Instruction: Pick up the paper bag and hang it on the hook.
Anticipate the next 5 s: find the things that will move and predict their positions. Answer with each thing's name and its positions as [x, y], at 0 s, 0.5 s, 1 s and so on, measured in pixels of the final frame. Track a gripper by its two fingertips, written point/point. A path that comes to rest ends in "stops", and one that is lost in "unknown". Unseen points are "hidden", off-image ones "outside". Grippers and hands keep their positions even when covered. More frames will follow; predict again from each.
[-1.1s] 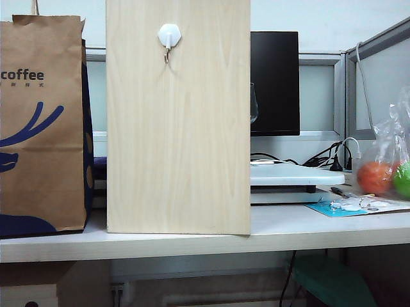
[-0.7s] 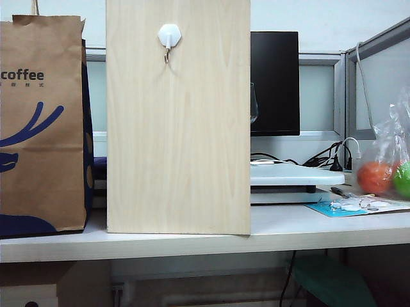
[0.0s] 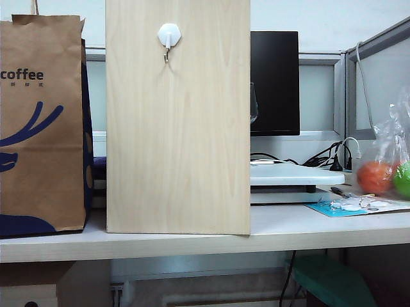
brown paper coffee bag: [42, 127] [42, 127] [42, 127] [41, 120] [40, 100] [54, 128] [79, 155] [140, 168] [116, 184] [131, 175] [127, 169]
robot's left gripper: outside outside outside outside/[1, 6] outside outside outside [131, 24]/[132, 23] [125, 44]/[126, 43] [143, 23]/[144, 21] outside

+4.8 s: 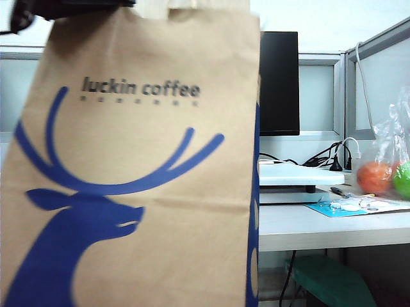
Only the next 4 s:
brown paper coffee bag: [136, 166] [111, 173] [110, 191] [115, 212] [125, 221] [134, 220] [144, 219] stops
robot's left gripper: outside [112, 21]/[113, 21] [123, 65]/[124, 64] [130, 112]/[132, 111] [117, 119]/[146, 113] [125, 93]/[156, 78] [85, 34]/[88, 33] outside outside

